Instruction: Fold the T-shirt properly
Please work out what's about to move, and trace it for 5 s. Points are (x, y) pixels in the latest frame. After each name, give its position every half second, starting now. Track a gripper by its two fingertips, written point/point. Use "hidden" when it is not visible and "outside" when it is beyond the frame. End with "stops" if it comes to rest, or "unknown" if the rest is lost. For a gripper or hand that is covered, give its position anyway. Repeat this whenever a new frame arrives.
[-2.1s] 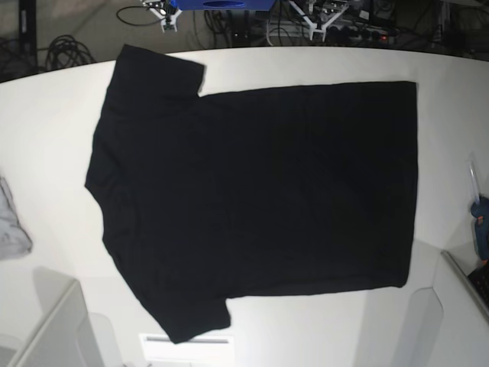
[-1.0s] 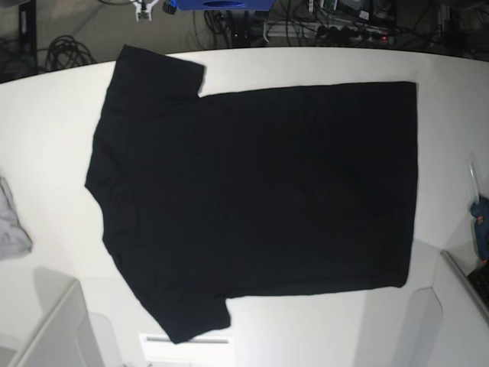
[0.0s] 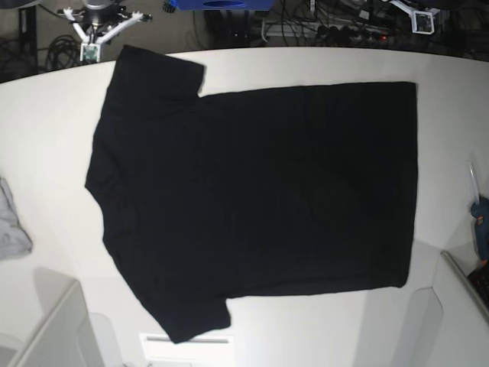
black T-shirt: (246, 192) (246, 192) (246, 192) (246, 192) (246, 192) (246, 192) (246, 192) (248, 177) (250, 183) (252, 188) (254, 194)
robot's left gripper: (413, 43)/(413, 43) (450, 80)/(440, 83) (468, 82)/(443, 89) (442, 87)/(419, 94) (430, 97)/(410, 106) (412, 107)/(392, 115) (390, 107)/(390, 107) (394, 87)/(393, 87) (393, 90)/(392, 90) (403, 114)/(403, 114) (408, 139)/(407, 139)
robot's right gripper: (105, 48)/(105, 48) (100, 103)/(91, 98) (97, 111)/(86, 99) (127, 102)/(115, 92) (123, 92)/(122, 91) (123, 91)/(122, 91) (123, 90)/(123, 90) (124, 80)/(123, 80) (123, 94)/(123, 94) (112, 132)/(111, 131) (114, 160)/(114, 159)

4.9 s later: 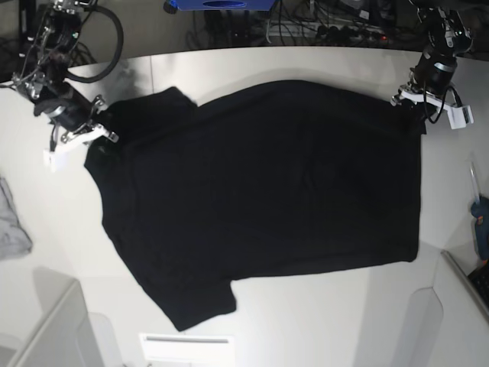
black T-shirt: (254, 192) (256, 200) (257, 204) (257, 206) stops
robot's left gripper: (405, 135)/(405, 136) (415, 148)/(415, 148) (413, 149)/(413, 149) (413, 165)/(413, 165) (415, 172)/(415, 172) (419, 170)/(413, 174) (443, 169)/(422, 184) (448, 117)/(429, 129) (437, 117)/(421, 132) (423, 143)/(409, 158) (412, 146)/(411, 147)
robot's right gripper: (113, 155)/(113, 155) (119, 172)/(118, 171) (133, 187)/(133, 186) (139, 198)/(139, 197) (138, 208)/(137, 208) (139, 209)/(134, 204) (116, 199)/(106, 188) (115, 154)/(105, 133) (109, 165)/(102, 143) (112, 169)/(104, 148) (105, 160)/(103, 155)

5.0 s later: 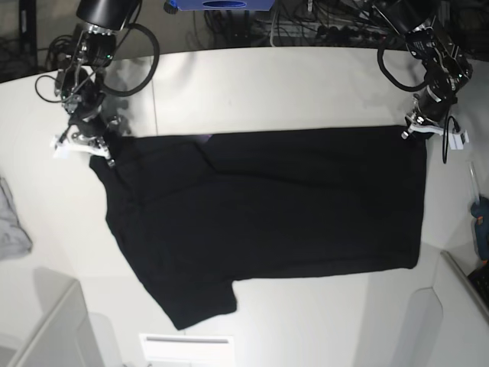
black T-shirt: (258, 209) (259, 193) (258, 165) (258, 152) (258, 146) stops
robot's left gripper: (412, 146)/(411, 147) (416, 130)/(415, 131) (420, 105)/(419, 106) (420, 90)/(418, 90) (420, 86)/(418, 87) (460, 81)/(438, 91) (472, 130)/(459, 134) (458, 156)/(458, 156) (456, 149)/(456, 149) stops
robot's right gripper: (105, 160)/(103, 155) (101, 146)/(100, 146) (93, 116)/(93, 116) (94, 93)/(94, 93) (94, 92)/(94, 91) (76, 97)/(68, 81) (84, 180)/(73, 165) (104, 227)/(92, 212) (125, 252)/(110, 240) (149, 266)/(129, 256) (166, 262)/(145, 253)

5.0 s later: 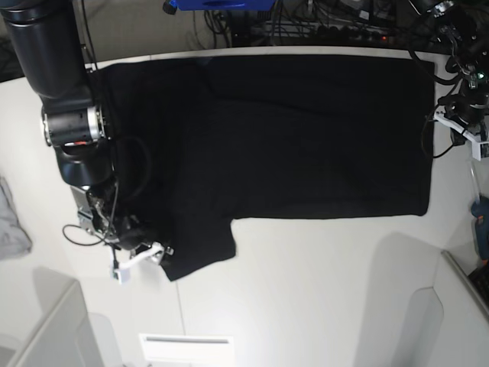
black T-shirt: (258, 145) (258, 145) (258, 145) (258, 145) (258, 145) (258, 144) (259, 143) (260, 140) (261, 128) (261, 118) (261, 111)
blue glue gun: (481, 223) (481, 223) (481, 223) (481, 223) (481, 223) (481, 223) (481, 223) (481, 223) (481, 223) (481, 223) (479, 196)
robot's left gripper: (455, 146)/(455, 146) (458, 160)/(450, 162) (450, 191)/(424, 199) (434, 210)/(409, 218) (414, 217)/(412, 218) (419, 209)/(417, 209) (429, 215)/(428, 215) (435, 210)/(434, 210) (432, 189)/(430, 189) (440, 169)/(438, 169) (432, 151)/(431, 151)
robot's right gripper: (166, 262)/(145, 253) (161, 253)/(154, 250) (158, 250)/(158, 250) (159, 250)/(158, 250) (159, 250)/(158, 250) (161, 252)/(160, 252) (150, 256)/(149, 256) (138, 249)/(137, 248) (124, 232)/(123, 232) (121, 200)/(120, 200) (129, 168)/(128, 168)

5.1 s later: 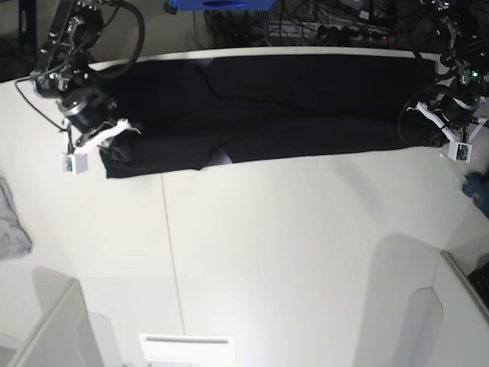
black T-shirt: (261, 109) (261, 108) (261, 108) (261, 107) (260, 106) (260, 106) (260, 106) (260, 106) (260, 112) (259, 129) (257, 132)
robot's left gripper: (432, 148)/(430, 147) (431, 143)/(430, 143) (429, 141)/(428, 140) (432, 150)/(430, 149) (428, 128)/(426, 128) (416, 109)/(414, 109) (416, 104)/(414, 103) (435, 121)/(404, 113) (399, 104)/(399, 104) (400, 131)/(400, 131) (425, 144)/(425, 144)
robot's right gripper: (124, 164)/(123, 164) (124, 152)/(123, 152) (124, 154)/(123, 154) (123, 155)/(122, 155) (115, 138)/(114, 138) (118, 126)/(117, 126) (119, 125)/(118, 125) (107, 131)/(93, 125) (134, 125)/(134, 125) (130, 136)/(130, 136) (125, 144)/(124, 144)

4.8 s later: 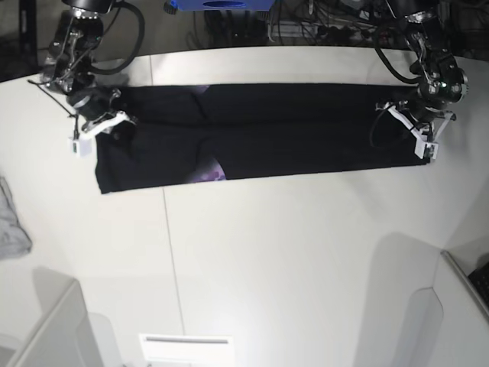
black T-shirt: (258, 132) (257, 132) (256, 132) (256, 132) (259, 132) (246, 135) (234, 135) (226, 135) (221, 135) stops
robot's left gripper: (399, 137)/(399, 137) (446, 129)/(446, 129) (437, 122)/(408, 126) (416, 130)/(409, 132) (420, 142)/(418, 142) (394, 158)/(392, 157) (349, 135)/(346, 134) (316, 133)/(313, 131) (296, 145)/(293, 144) (279, 144)/(276, 143) (278, 136)/(275, 135)
robot's right gripper: (123, 143)/(123, 143) (149, 144)/(149, 144) (169, 141)/(169, 141) (168, 140)/(167, 140) (170, 140)/(170, 140) (174, 146)/(174, 146) (176, 138)/(176, 138) stops

